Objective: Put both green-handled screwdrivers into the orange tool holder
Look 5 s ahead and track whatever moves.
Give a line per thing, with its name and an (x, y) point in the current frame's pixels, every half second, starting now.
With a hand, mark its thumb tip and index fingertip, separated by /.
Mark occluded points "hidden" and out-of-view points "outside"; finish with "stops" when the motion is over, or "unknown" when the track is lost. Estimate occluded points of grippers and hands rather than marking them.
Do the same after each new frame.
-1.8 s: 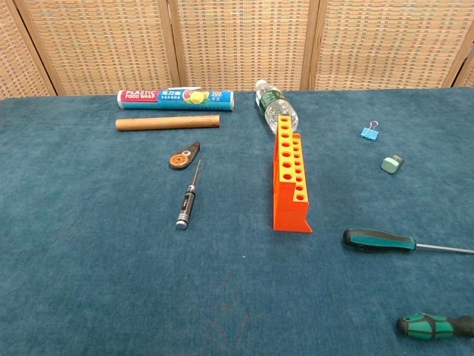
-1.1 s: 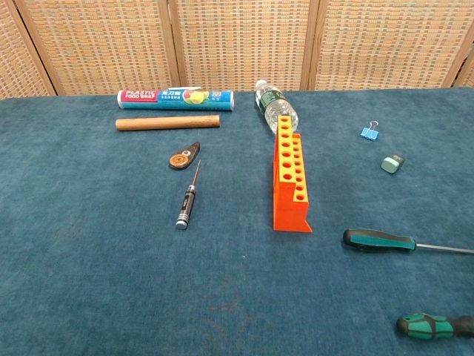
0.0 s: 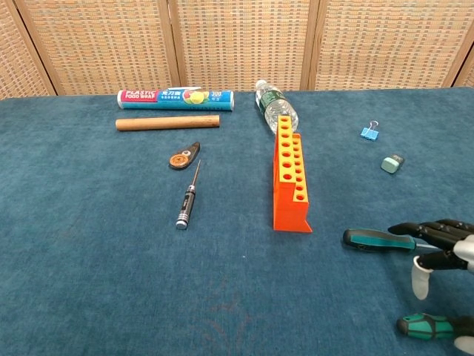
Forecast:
green screwdriver with black-patterned handle: (452, 326) (452, 326) (450, 322) (428, 278) (417, 201) (387, 105) (333, 71) (304, 77) (299, 85) (297, 94) (295, 106)
right robot hand: (455, 342)/(421, 298) (444, 341)/(414, 307) (438, 337)/(412, 311) (430, 289)/(401, 268) (430, 199)/(400, 183) (406, 83)/(377, 74) (347, 46)/(324, 39) (313, 56)/(295, 49) (306, 66)/(289, 60) (304, 77)/(287, 70) (301, 88)/(284, 81)

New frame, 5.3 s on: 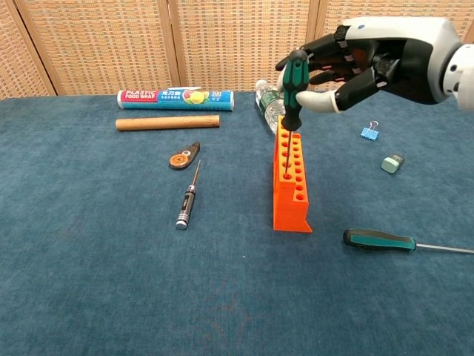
green screwdriver with black-patterned handle: (293, 115) (292, 132) (291, 151) (290, 160) (289, 168) stops
right robot hand: (298, 97)/(281, 90) (296, 117)/(281, 110) (294, 136)/(280, 129) (292, 147)/(277, 139) (291, 155)/(276, 146) (292, 154)/(275, 133) (318, 180)/(296, 142) (358, 231)/(334, 175) (361, 252)/(343, 205) (368, 256)/(353, 217) (367, 252)/(358, 225)

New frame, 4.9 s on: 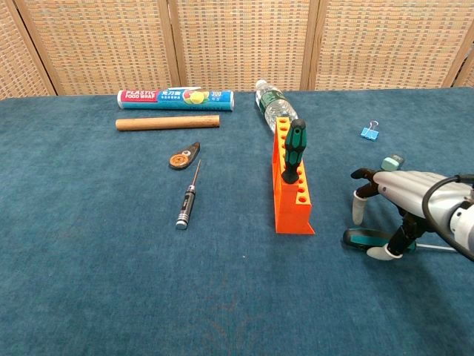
screwdriver with ribbed teal-green handle: (401, 243) (401, 243) (390, 223) (356, 152) (326, 88) (309, 58) (301, 64) (298, 66) (288, 68) (288, 72) (297, 73)
right robot hand: (367, 252)/(357, 223) (366, 251)/(360, 231) (358, 230)/(353, 208) (354, 143)/(352, 121) (329, 65)/(336, 37) (313, 19)/(323, 4) (303, 29)/(315, 0) (296, 31)/(309, 0) (286, 37)/(293, 5) (285, 42)/(295, 7) (296, 43)/(305, 10)

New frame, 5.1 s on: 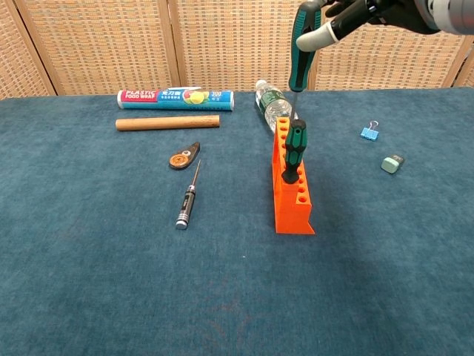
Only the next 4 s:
screwdriver with ribbed teal-green handle: (299, 73) (295, 88) (286, 115) (282, 128) (277, 134) (270, 139) stops
orange tool holder: (291, 180) (291, 180) (291, 180) (290, 181) (284, 181) (277, 181) stops
right robot hand: (298, 43)/(307, 11) (292, 60)/(301, 28) (281, 90)/(286, 61) (276, 106)/(280, 78) (272, 113)/(275, 85) (268, 118)/(269, 90) (276, 107)/(275, 79) (310, 69)/(304, 34) outside

